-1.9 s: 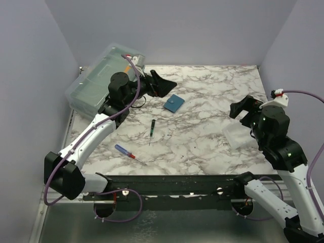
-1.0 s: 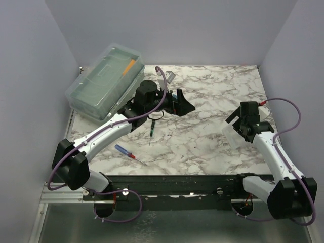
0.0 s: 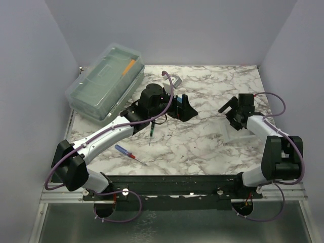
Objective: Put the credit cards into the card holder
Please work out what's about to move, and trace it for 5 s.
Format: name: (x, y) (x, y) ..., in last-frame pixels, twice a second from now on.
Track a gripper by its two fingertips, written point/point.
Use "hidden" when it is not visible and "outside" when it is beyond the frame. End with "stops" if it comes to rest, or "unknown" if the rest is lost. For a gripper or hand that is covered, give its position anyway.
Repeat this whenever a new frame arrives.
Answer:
blue card holder: (174, 103) (174, 103) (174, 103) (174, 103) (174, 103) (174, 103) (174, 103) (185, 127) (193, 134) (196, 134) (196, 136)
white plastic tray: (239, 130) (239, 128) (237, 126) (236, 125) (235, 124) (234, 123) (233, 123) (237, 123) stops
robot's left gripper: (184, 106)/(197, 113) (184, 106)/(197, 113) (184, 106)/(197, 113) (177, 102)/(192, 107) (167, 106)/(181, 105) (164, 111)/(180, 114) (162, 110)/(179, 113) (165, 115)/(177, 112) (183, 125)/(188, 120) (191, 123)/(191, 122) (192, 126)/(192, 126)
robot's right gripper: (220, 111)/(231, 123) (216, 109)/(227, 120) (213, 106)/(224, 116) (216, 104)/(230, 112) (186, 99)/(199, 107) (177, 98)/(186, 107) (175, 102)/(175, 102) (190, 121)/(190, 121) (200, 123)/(200, 123) (202, 122)/(202, 122) (198, 131)/(199, 131)

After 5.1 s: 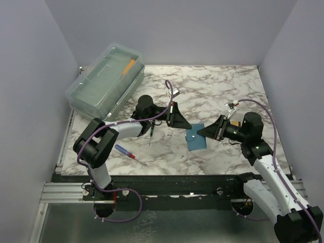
blue card holder: (196, 137) (197, 131) (198, 128) (194, 127) (190, 127) (189, 127) (190, 128) (184, 136) (180, 137) (175, 139) (174, 141)
robot's left gripper: (192, 126)/(192, 126) (182, 113)/(186, 111) (183, 125)/(189, 124) (184, 126)/(190, 126) (185, 127)/(191, 128) (185, 127)/(189, 127) (185, 126)/(185, 126) (173, 129)/(173, 129) (178, 129)/(178, 129) (160, 136)/(160, 136) (156, 142)/(156, 142)
robot's right gripper: (198, 132)/(199, 132) (202, 128)/(202, 128) (202, 125)/(202, 125) (196, 125)/(196, 125) (193, 123)/(193, 123) (191, 124)/(191, 124) (192, 125)/(192, 125) (190, 133)/(193, 135) (186, 132)/(196, 136) (185, 138)/(191, 142) (179, 138)/(186, 142)

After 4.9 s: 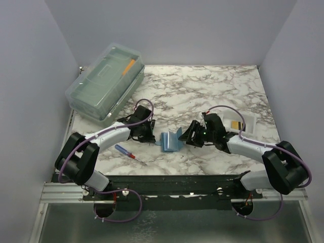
blue card holder: (172, 141) (181, 142) (184, 143) (185, 144) (187, 144) (188, 144) (188, 145) (187, 145) stops
robot's left gripper: (155, 141)/(155, 141) (159, 141)/(159, 141) (159, 140)/(168, 139) (169, 142)/(177, 141) (177, 142)/(177, 142) (179, 139)/(179, 139) (178, 141)/(178, 141) (177, 142)/(177, 142) (172, 143)/(175, 143) (170, 145)/(173, 145) (171, 130)/(179, 131)
robot's right gripper: (179, 138)/(186, 142) (192, 143)/(193, 143) (193, 146)/(193, 146) (193, 147)/(193, 147) (194, 147)/(196, 148) (190, 135)/(200, 137) (179, 142)/(187, 144) (189, 144)/(193, 146) (192, 148)/(200, 150) (183, 140)/(188, 141) (180, 144)/(181, 144)

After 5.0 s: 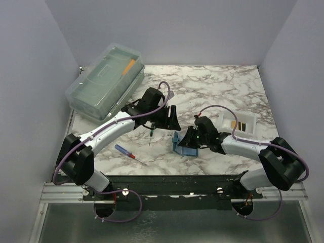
blue card holder: (185, 145) (176, 147) stops
robot's left gripper: (172, 129)/(180, 129) (176, 138)/(176, 138) (170, 145)/(170, 145) (168, 144)/(168, 144) (176, 137)/(176, 137) (165, 145)/(165, 145) (166, 145)/(166, 145) (170, 141)/(171, 141) stops
robot's right gripper: (179, 144)/(181, 145) (173, 145)/(174, 145) (175, 145)/(179, 146) (183, 146)/(185, 147) (181, 143)/(183, 144) (185, 149)/(187, 150) (188, 147)/(191, 148) (185, 141)/(195, 145) (179, 141)/(195, 146) (180, 144)/(194, 147) (181, 136)/(198, 140)

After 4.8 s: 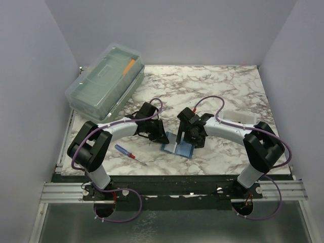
robot's left gripper: (168, 142)/(169, 142) (167, 144)/(170, 143) (166, 143)/(172, 142) (165, 144)/(171, 143) (165, 144)/(171, 143) (165, 144)/(171, 143) (165, 144)/(171, 143) (164, 144)/(172, 143) (161, 142)/(171, 141) (161, 145)/(169, 144) (164, 142)/(172, 141)
robot's right gripper: (179, 143)/(195, 147) (205, 113)/(221, 120) (235, 110)/(251, 118) (231, 119)/(246, 126) (230, 123)/(245, 129) (230, 122)/(244, 127) (230, 122)/(238, 125) (233, 126)/(233, 126) (231, 123)/(231, 124) (225, 123)/(225, 123) (219, 123)/(221, 124)

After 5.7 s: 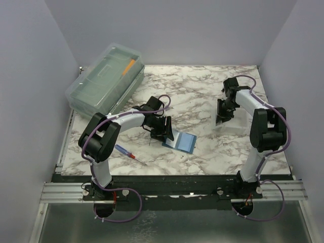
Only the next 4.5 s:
white plastic tray: (230, 121) (227, 121) (224, 121) (224, 121) (224, 121) (223, 121) (221, 120) (219, 120) (217, 119) (216, 119)
robot's right gripper: (217, 122)/(220, 123) (211, 120)/(216, 122) (205, 117)/(211, 119) (203, 116)/(211, 119) (201, 114)/(211, 119) (201, 115)/(210, 120) (202, 116)/(208, 119) (203, 117)/(207, 118) (204, 116)/(206, 117) (207, 116)/(207, 116)

